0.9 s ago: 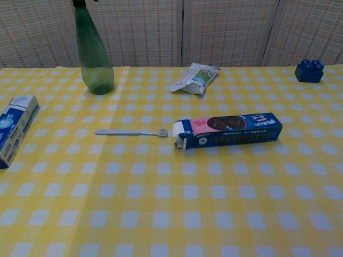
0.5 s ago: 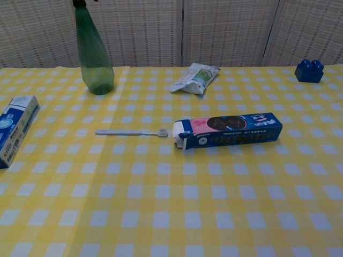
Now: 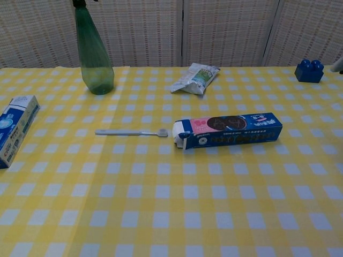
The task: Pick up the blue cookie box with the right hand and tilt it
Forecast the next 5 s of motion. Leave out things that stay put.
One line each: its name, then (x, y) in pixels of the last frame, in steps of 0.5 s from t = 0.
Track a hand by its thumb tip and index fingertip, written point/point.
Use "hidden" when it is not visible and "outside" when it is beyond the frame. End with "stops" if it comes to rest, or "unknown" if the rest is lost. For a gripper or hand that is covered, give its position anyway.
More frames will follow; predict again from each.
blue and pink cookie box: (228, 131) (228, 131) (228, 131) (228, 131) (220, 126) (211, 86) (234, 52) (223, 33) (196, 87) (207, 123) (214, 145)
white toothbrush: (132, 133) (132, 133) (132, 133) (132, 133) (132, 133) (123, 132) stops
blue cookie packet: hidden hidden hidden hidden hidden hidden (198, 93) (220, 114) (222, 119) stops
right robot hand: (342, 109)/(332, 70) (301, 120)/(272, 87) (279, 129)/(253, 102) (270, 135)/(250, 115) (260, 127)/(247, 108) (244, 76)/(232, 50) (259, 46)/(248, 17) (259, 23)/(245, 0) (235, 80)/(220, 46) (257, 97)/(233, 50) (270, 107)/(242, 52)

